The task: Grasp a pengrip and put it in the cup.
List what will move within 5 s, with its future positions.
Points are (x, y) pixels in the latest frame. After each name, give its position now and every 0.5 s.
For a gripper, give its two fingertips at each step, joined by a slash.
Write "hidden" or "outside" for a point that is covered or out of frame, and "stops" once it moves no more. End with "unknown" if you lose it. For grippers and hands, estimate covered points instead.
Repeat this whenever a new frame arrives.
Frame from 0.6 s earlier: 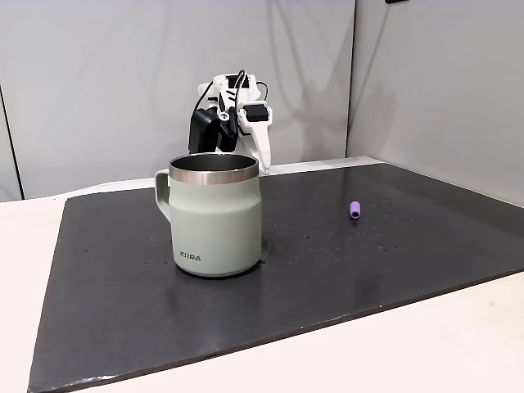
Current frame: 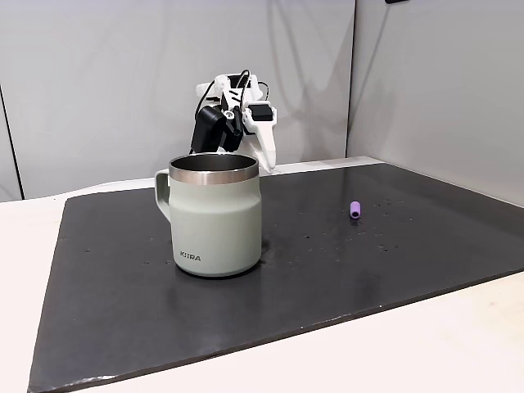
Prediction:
purple pen grip: (355, 210) (355, 210) (355, 210) (355, 210) (351, 209) (347, 204) (337, 157) (278, 104) (212, 112) (198, 133) (196, 138)
white robot gripper: (271, 173)/(267, 170) (305, 182)/(293, 180) (339, 191)/(319, 189) (364, 202)/(338, 199) (365, 210)/(345, 206) (357, 208)/(346, 204) (349, 160)/(338, 157) (289, 107)/(281, 105) (220, 116)/(217, 113) (208, 134)/(205, 130) (206, 135)/(201, 130)

